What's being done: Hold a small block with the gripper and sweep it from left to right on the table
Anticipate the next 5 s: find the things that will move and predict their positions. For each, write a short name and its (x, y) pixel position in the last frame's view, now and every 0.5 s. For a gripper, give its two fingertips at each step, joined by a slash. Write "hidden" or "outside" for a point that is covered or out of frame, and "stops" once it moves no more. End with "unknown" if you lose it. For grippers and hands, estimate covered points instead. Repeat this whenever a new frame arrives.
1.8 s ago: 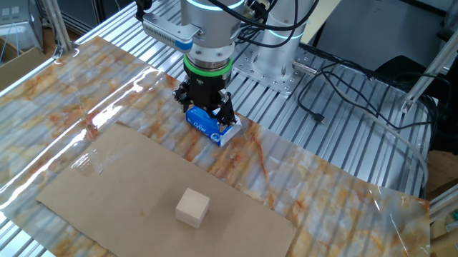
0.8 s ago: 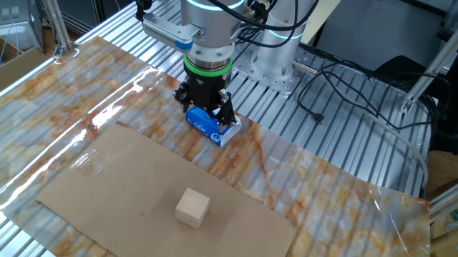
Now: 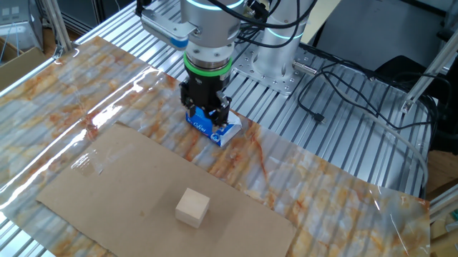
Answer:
gripper: (217, 129)/(191, 113) (207, 127)/(201, 119) (204, 126)/(204, 125) (204, 127)/(204, 127) (204, 127)/(204, 127) (201, 127)/(201, 127) (198, 130)/(198, 130) (197, 133)/(197, 133) (193, 136)/(193, 136) (186, 142)/(186, 142) (178, 147)/(178, 147)

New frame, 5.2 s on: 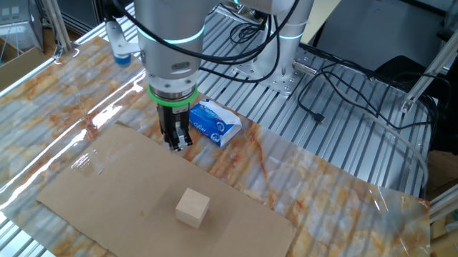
gripper: (175, 150)/(175, 150) (171, 155)/(171, 155) (169, 158)/(169, 158) (167, 161)/(167, 161) (166, 162)/(166, 162) (165, 164)/(165, 164) (166, 166)/(166, 166) (170, 168)/(170, 168) (174, 170)/(174, 170) (180, 173)/(180, 173) (184, 175)/(184, 175)

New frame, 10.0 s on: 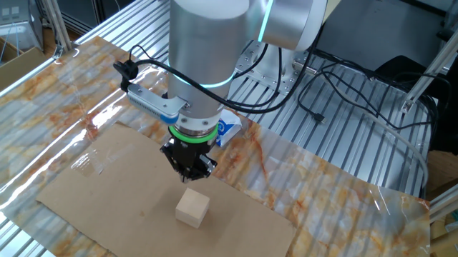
gripper: (186, 180)/(186, 180) (184, 188)/(184, 188) (190, 189)/(190, 189) (196, 189)/(196, 189) (201, 192)/(194, 187) (209, 198)/(187, 184) (212, 202)/(184, 185) (211, 203)/(183, 186) stops

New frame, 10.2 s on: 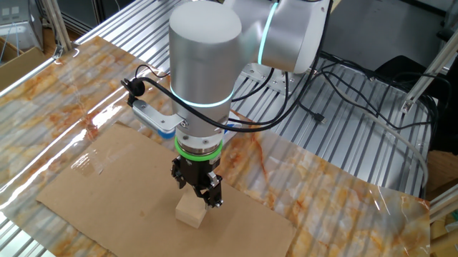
small wooden block: (192, 208) (192, 208) (192, 208) (192, 208) (192, 208) (192, 208) (193, 209) (197, 211) (203, 213) stops
gripper: (208, 207)/(184, 187) (207, 208)/(183, 188) (207, 211)/(183, 191) (207, 213)/(183, 194) (206, 216)/(183, 197) (206, 218)/(183, 199) (204, 217)/(185, 201) (211, 220)/(191, 204) (215, 221)/(195, 205) stops

